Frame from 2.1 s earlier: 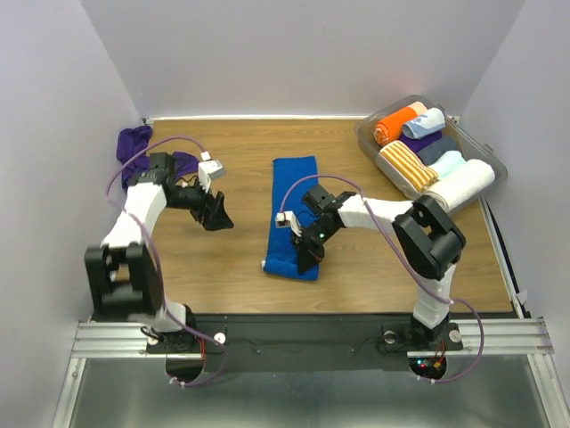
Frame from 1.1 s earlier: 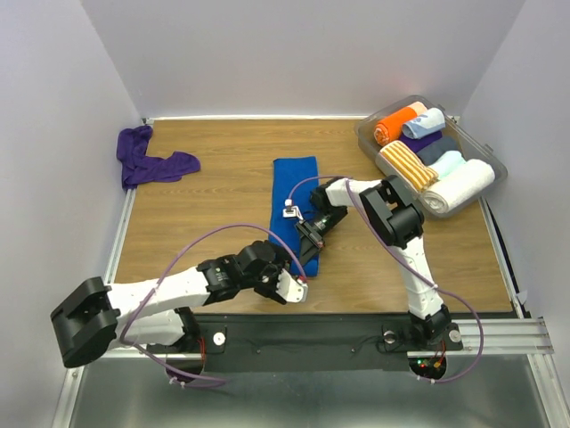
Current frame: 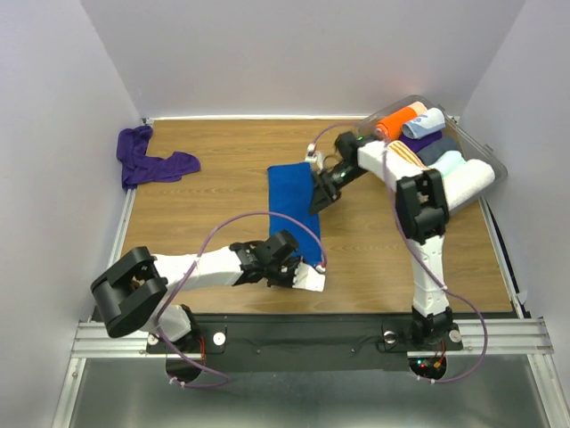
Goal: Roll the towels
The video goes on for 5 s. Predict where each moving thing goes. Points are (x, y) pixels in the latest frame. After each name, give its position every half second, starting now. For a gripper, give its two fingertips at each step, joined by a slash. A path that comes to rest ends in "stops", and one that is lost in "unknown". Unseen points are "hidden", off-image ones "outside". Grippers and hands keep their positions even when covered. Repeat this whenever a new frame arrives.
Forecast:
blue towel: (295, 220) (295, 220) (294, 218) (293, 218) (294, 222) (294, 228) (295, 232) stops
robot's left gripper: (292, 272)/(290, 280) (297, 266)/(296, 272) (295, 264)/(295, 266) (294, 263)/(295, 264) (289, 259)/(291, 261) (265, 224)/(267, 232) (226, 196)/(237, 223) (271, 254)/(267, 285) (288, 266)/(282, 285) (288, 277)/(288, 278) (289, 273)/(289, 273)
robot's right gripper: (309, 215)/(314, 213) (349, 201)/(361, 180) (337, 245)/(346, 218) (307, 272)/(308, 246) (305, 262)/(305, 262) (305, 277)/(305, 275) (304, 278)/(304, 276) (301, 279)/(301, 278) (300, 279)/(301, 278) (300, 268)/(302, 264) (309, 206)/(316, 195)

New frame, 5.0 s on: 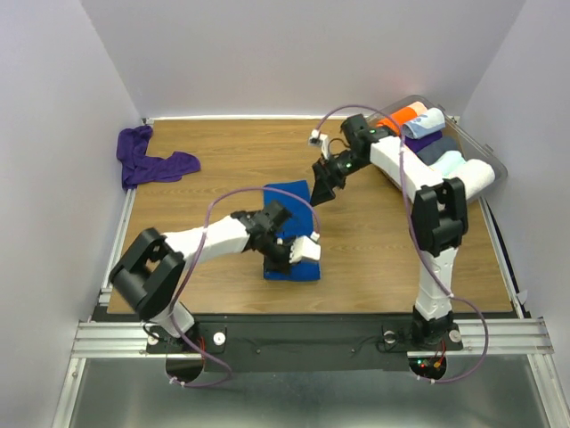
blue towel: (290, 232) (289, 230) (289, 228) (286, 232) (285, 236) (284, 241) (285, 242) (285, 242) (285, 240) stops
robot's left gripper: (289, 273)/(289, 273) (289, 258)/(289, 258) (288, 258)/(288, 258) (284, 257)/(285, 258) (242, 208)/(245, 217) (232, 225)/(238, 254) (277, 252)/(272, 282) (284, 262)/(279, 277) (281, 273)/(281, 276) (286, 262)/(285, 266) (285, 256)/(285, 257)
robot's right gripper: (309, 206)/(316, 195) (330, 217)/(340, 195) (303, 272)/(305, 243) (299, 263)/(299, 263) (298, 274)/(298, 273) (293, 275)/(294, 274) (295, 275)/(296, 275) (296, 272)/(297, 273) (302, 235)/(310, 234) (337, 209)/(347, 191) (317, 254)/(324, 225)

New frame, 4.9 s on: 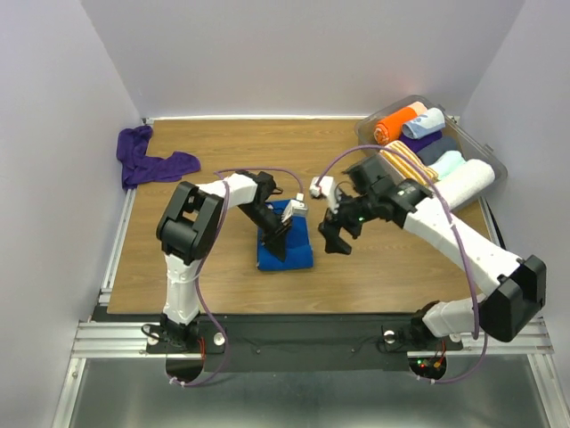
blue towel: (284, 236) (282, 236) (279, 235) (277, 237) (275, 244) (274, 250) stops
robot's left gripper: (285, 257)/(285, 259) (284, 255)/(284, 256) (282, 252)/(282, 255) (244, 207)/(247, 217) (220, 211)/(231, 238) (266, 246)/(264, 277) (271, 254)/(269, 273) (274, 264)/(273, 271) (275, 260)/(275, 265) (273, 255)/(273, 257) (273, 254)/(273, 256)
robot's right gripper: (325, 249)/(333, 222) (297, 270)/(298, 243) (294, 255)/(294, 255) (291, 262)/(291, 260) (285, 269)/(285, 268) (285, 270)/(286, 270) (287, 268)/(288, 269) (296, 241)/(300, 243) (323, 196)/(334, 190) (306, 251)/(313, 225) (290, 269)/(289, 239)

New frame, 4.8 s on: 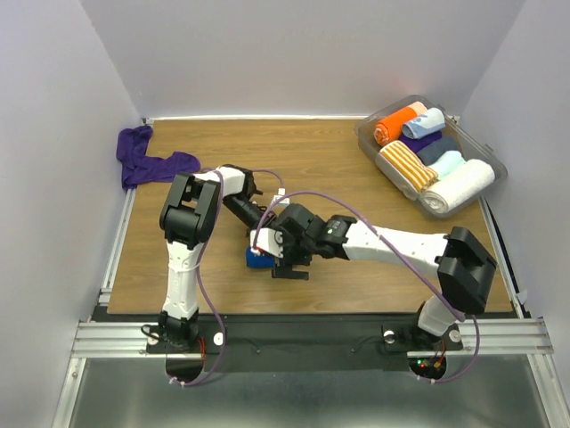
blue towel: (273, 248) (272, 248) (272, 249) (274, 251) (278, 255) (281, 259) (284, 254) (286, 247) stops
robot's left gripper: (273, 255)/(273, 256) (272, 254)/(272, 256) (257, 229)/(258, 235) (222, 197)/(230, 219) (254, 237)/(254, 267) (270, 246)/(268, 266) (276, 253)/(275, 262) (278, 248)/(278, 254) stops
robot's right gripper: (290, 270)/(289, 240) (286, 261)/(286, 248) (288, 259)/(288, 254) (288, 260)/(288, 257) (290, 266)/(290, 265) (292, 268)/(292, 267) (297, 255)/(300, 250) (330, 208)/(339, 190) (309, 252)/(314, 224) (296, 261)/(295, 232) (293, 259)/(291, 237)

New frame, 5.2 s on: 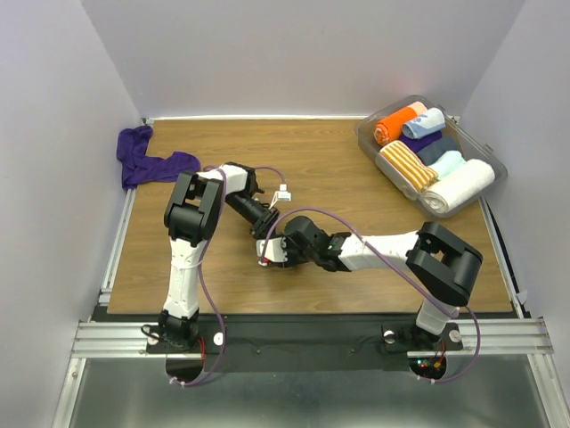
blue towel: (287, 249) (289, 246) (309, 214) (395, 146) (444, 132) (443, 143) stops
loose purple towel: (151, 160) (151, 160) (151, 160) (151, 160) (151, 160) (151, 160) (151, 160) (151, 160) (151, 160) (151, 160) (163, 166)
robot's left gripper: (278, 251)/(279, 253) (262, 229)/(264, 236) (219, 171)/(233, 191) (221, 171)/(239, 193) (224, 177)/(242, 198) (223, 180)/(242, 199) (222, 180)/(242, 199) (218, 179)/(239, 197) (188, 171)/(214, 182) (182, 159)/(204, 167) (203, 166)/(203, 166)
robot's right gripper: (290, 251)/(289, 240) (290, 252)/(290, 242) (305, 242)/(310, 235) (395, 140)/(403, 143) (441, 137)/(447, 145) (445, 139)/(449, 147) (438, 143)/(442, 154) (443, 131)/(453, 156) (452, 125)/(473, 146) (435, 149)/(462, 159) (434, 152)/(462, 157)

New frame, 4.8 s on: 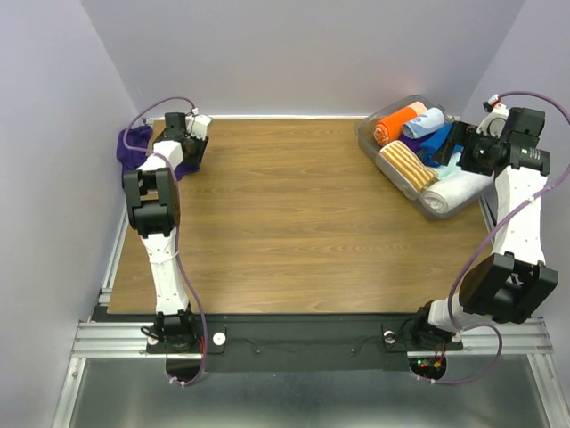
loose purple towel: (151, 160) (182, 174) (216, 192) (241, 214) (256, 227) (256, 227) (256, 227) (256, 227) (255, 226) (251, 221) (247, 215)
robot's left gripper: (193, 158)/(201, 161) (254, 198)/(254, 198) (295, 216)/(295, 216) (322, 194)/(326, 208) (188, 185)/(202, 193) (163, 206)/(178, 212) (165, 195)/(176, 201) (181, 194)/(189, 200) (189, 197)/(189, 197) (169, 154)/(169, 154) (169, 121)/(169, 121)
robot's right gripper: (434, 156)/(462, 163) (430, 152)/(456, 156) (410, 171)/(428, 172) (398, 200)/(413, 193) (350, 238)/(359, 223) (335, 230)/(338, 212) (326, 235)/(327, 224) (324, 235)/(325, 226) (324, 231)/(324, 231) (333, 226)/(333, 226) (344, 227)/(344, 227)

